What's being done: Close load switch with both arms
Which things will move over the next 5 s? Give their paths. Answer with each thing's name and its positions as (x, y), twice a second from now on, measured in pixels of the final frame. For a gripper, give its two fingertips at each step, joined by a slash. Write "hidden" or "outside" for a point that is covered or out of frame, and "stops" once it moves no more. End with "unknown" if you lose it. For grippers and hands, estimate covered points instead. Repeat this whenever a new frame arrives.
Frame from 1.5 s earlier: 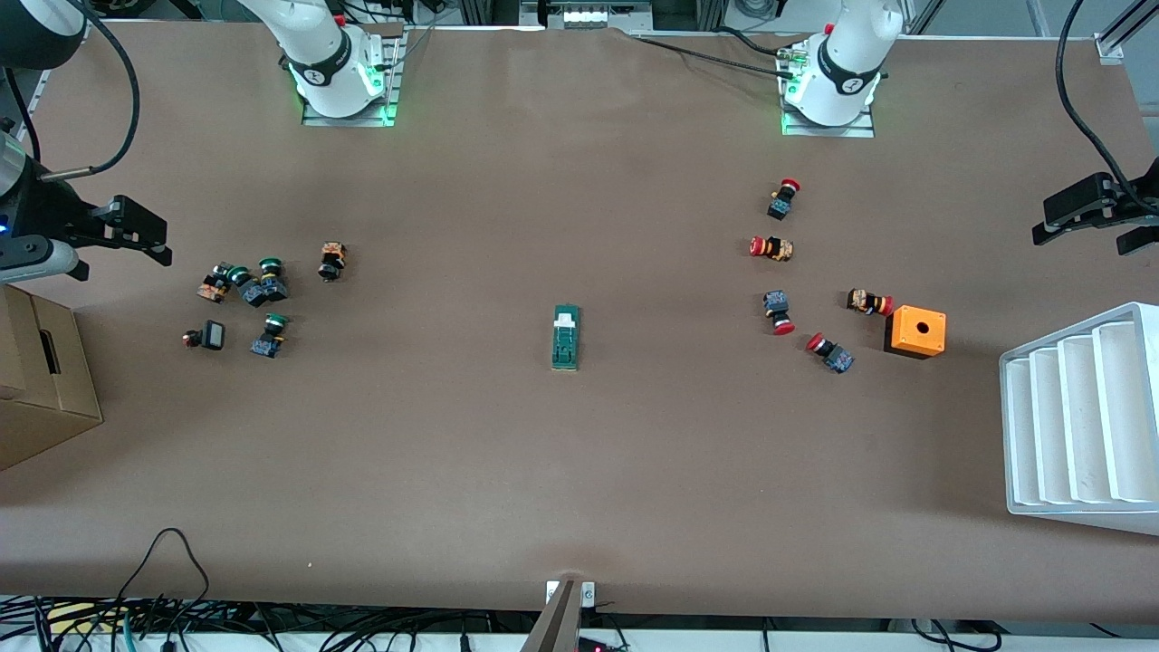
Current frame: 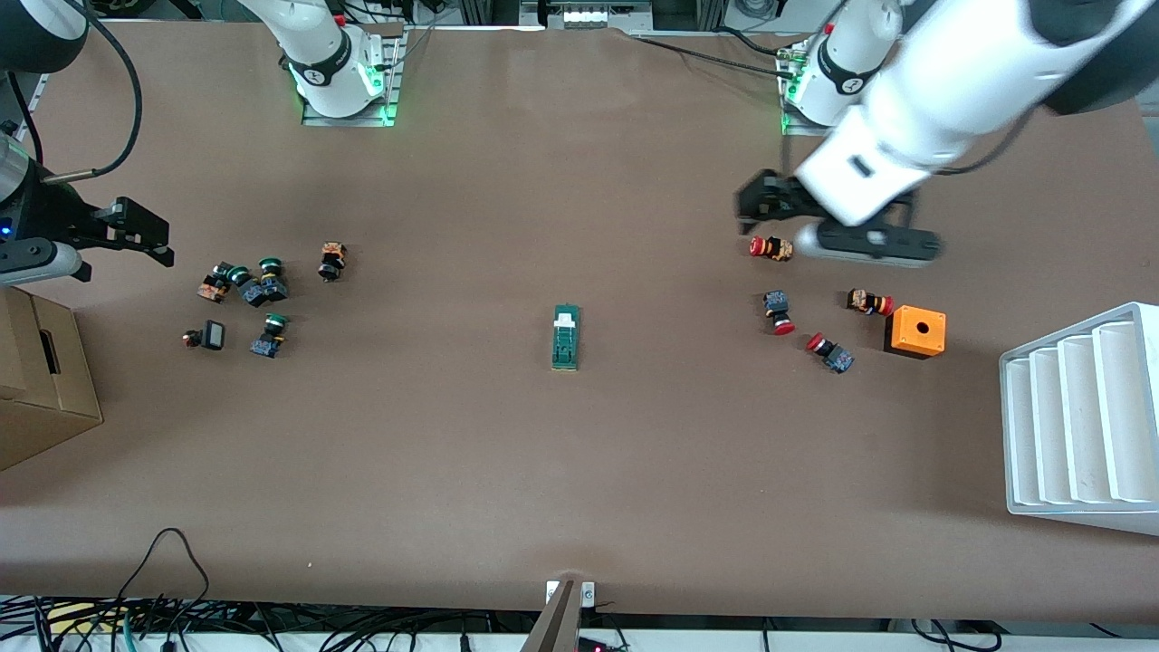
robot's left gripper: (759, 230)/(831, 237) (636, 239)/(705, 237) (551, 245)/(612, 240) (537, 262)/(589, 254) (535, 276)/(583, 272) (537, 291)/(584, 291) (545, 302)/(593, 304) (548, 308)/(595, 312) (542, 320)/(589, 325) (542, 323)/(589, 328) (541, 329)/(579, 333)
robot's right gripper: (92, 275)/(168, 261) (92, 275)/(168, 262) (92, 276)/(167, 263) (87, 277)/(163, 265) (94, 287)/(168, 275) (104, 293)/(175, 281) (123, 299)/(190, 287) (166, 336)/(225, 332) (268, 360)/(311, 384) (381, 364)/(408, 408) (489, 344)/(506, 393)

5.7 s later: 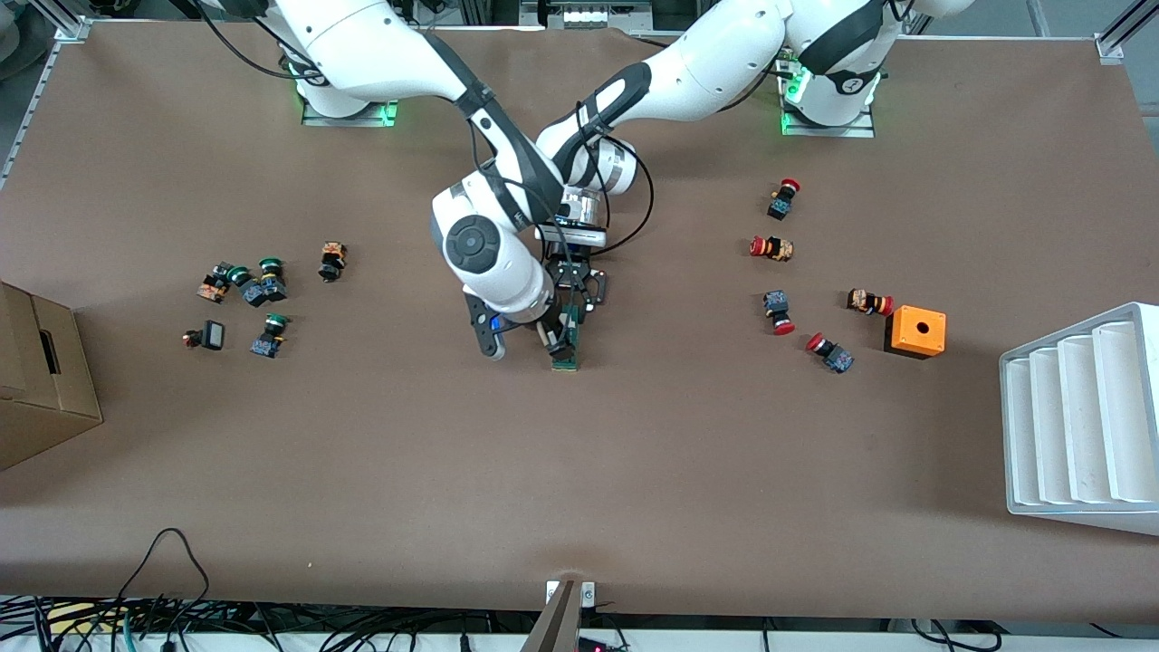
white load switch lever: (565, 321) (565, 321) (565, 321) (565, 321) (565, 321) (565, 321) (563, 324) (563, 337) (563, 344) (563, 356) (563, 361)
robot's right gripper: (555, 314)/(568, 351) (559, 308)/(570, 337) (562, 307)/(572, 333) (563, 311)/(572, 333) (563, 314)/(570, 331) (563, 314)/(569, 329) (563, 317)/(568, 329) (562, 337)/(566, 349) (562, 340)/(566, 352) (561, 346)/(565, 358) (558, 366)/(562, 381)

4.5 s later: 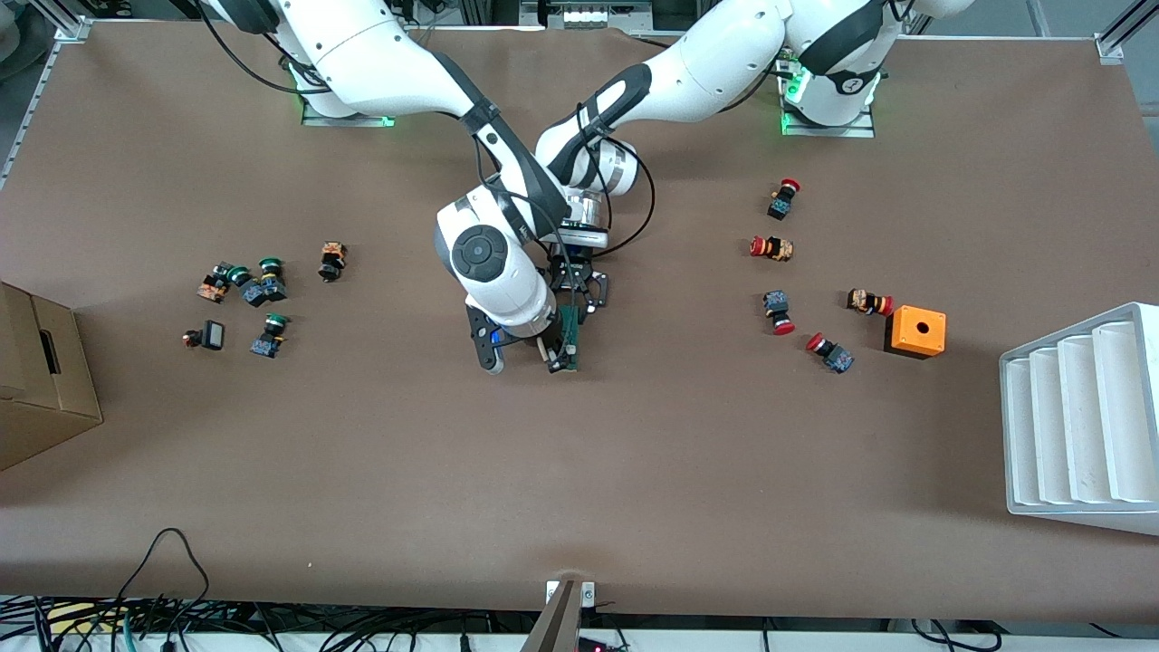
robot's left gripper: (549, 335)/(579, 337) (549, 335)/(579, 337) (549, 335)/(579, 337) (549, 335)/(579, 337) (539, 336)/(587, 340) (531, 332)/(581, 337) (516, 296)/(573, 296) (527, 280)/(589, 275) (589, 268)/(658, 257) (724, 269)/(796, 254) (842, 280)/(915, 268)
robot's right gripper: (561, 346)/(565, 359) (558, 367)/(562, 382) (551, 366)/(558, 392) (466, 351)/(490, 398) (312, 295)/(359, 325) (153, 254)/(214, 260) (86, 244)/(156, 236) (85, 254)/(157, 244) (69, 255)/(144, 245) stops

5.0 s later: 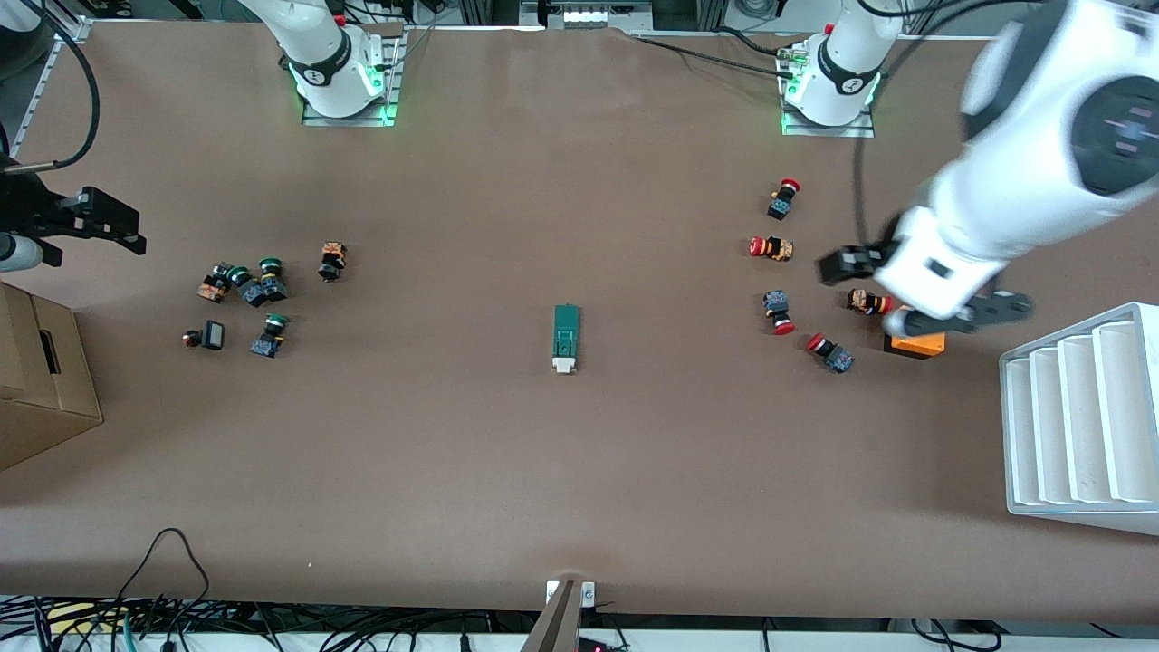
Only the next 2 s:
robot's left gripper: (840, 280)/(913, 268) (972, 287)/(1049, 285) (1056, 266)/(1139, 269) (1057, 249)/(1140, 254) (1024, 243)/(1105, 250)

